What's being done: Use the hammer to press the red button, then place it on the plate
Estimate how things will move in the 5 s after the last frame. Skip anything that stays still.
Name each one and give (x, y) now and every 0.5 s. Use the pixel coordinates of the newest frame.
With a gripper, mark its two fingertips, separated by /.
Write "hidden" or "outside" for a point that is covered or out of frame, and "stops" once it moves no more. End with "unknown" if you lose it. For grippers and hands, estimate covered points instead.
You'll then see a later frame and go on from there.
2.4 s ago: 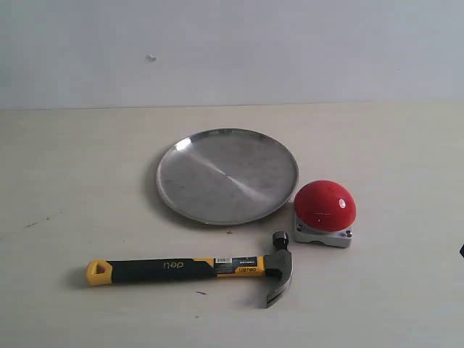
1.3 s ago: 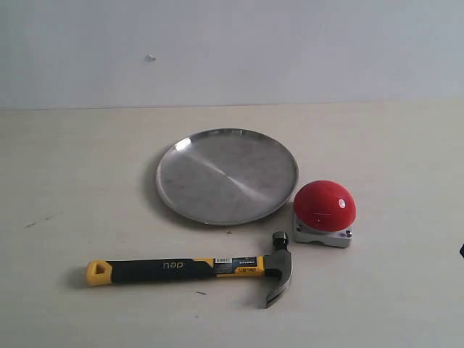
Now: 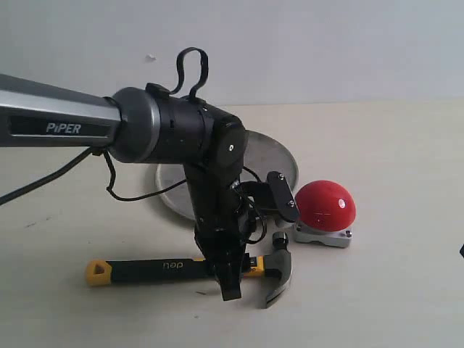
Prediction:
black and yellow hammer: (193, 270) (191, 271) (185, 260) (163, 164) (179, 135) (205, 128) (219, 98) (221, 76) (220, 70) (209, 60) (203, 56)
robot's left gripper: (227, 256)/(232, 291) (229, 264)/(232, 290) (230, 262)/(232, 283) (230, 167)/(236, 190) (232, 119)/(245, 140) (257, 84)/(278, 98) (253, 44)/(277, 52) (251, 5)/(280, 3) outside outside outside
robot's right gripper: outside outside outside outside outside outside outside outside (332, 168)/(360, 179) (263, 168)/(290, 164) (272, 149)/(302, 150)

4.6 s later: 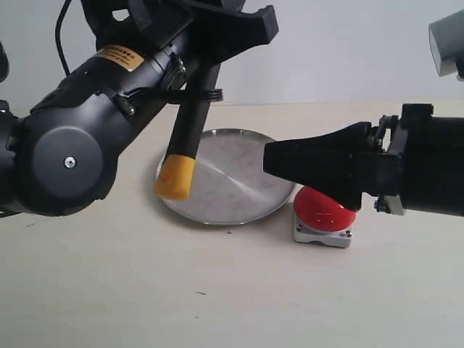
black and yellow hammer: (207, 58) (202, 55) (197, 45) (197, 35) (222, 37) (241, 38) (257, 40) (261, 43) (284, 58) (335, 77) (389, 107)
robot's left gripper: outside outside outside outside outside outside outside outside outside (121, 132)/(123, 132) (15, 206)/(16, 206)
robot's right gripper: (263, 159)/(291, 157) (273, 149)/(303, 150) (246, 154)/(288, 156) (231, 102)/(273, 108) (227, 92)/(271, 99) (201, 99)/(243, 106) (213, 101)/(229, 102) (217, 101)/(233, 103) (250, 117)/(268, 117) (313, 144)/(332, 139) (425, 153)/(449, 148)

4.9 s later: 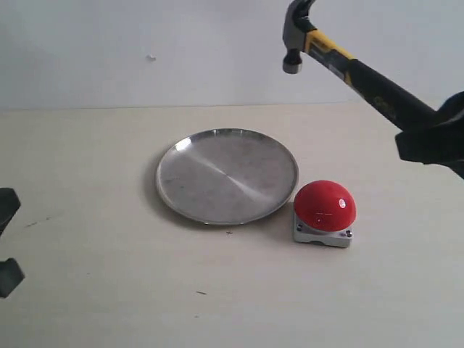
black and yellow hammer: (381, 93) (422, 164) (415, 190) (408, 190) (402, 196) (364, 222) (249, 150) (213, 148) (207, 152) (204, 157) (203, 160)
red button on grey base: (324, 213) (324, 213) (324, 213) (324, 213) (323, 213) (312, 217) (301, 220) (297, 221) stops
robot's left gripper: (18, 199)/(19, 199) (6, 229)/(6, 229) outside outside outside stops
robot's right gripper: (402, 144)/(426, 139) (460, 251)/outside (444, 266)/outside (415, 282)/(437, 280) (407, 249)/(428, 249) (390, 287)/(411, 290) (278, 127)/(298, 131) (191, 162)/(203, 173) (180, 164)/(191, 174) (183, 171)/(196, 180) (184, 178)/(197, 185)

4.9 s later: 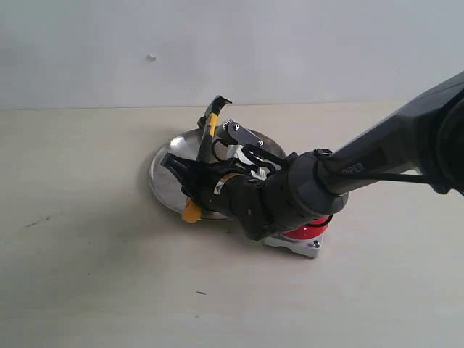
black and yellow hammer: (203, 159) (203, 162) (205, 164) (203, 171) (202, 176) stops
robot's right gripper: (184, 175)/(197, 183) (184, 178)/(197, 186) (179, 171)/(199, 182) (175, 174)/(202, 188) (166, 168)/(195, 183) (189, 147)/(189, 147) (257, 193)/(258, 193) (437, 183)/(437, 183) outside stops

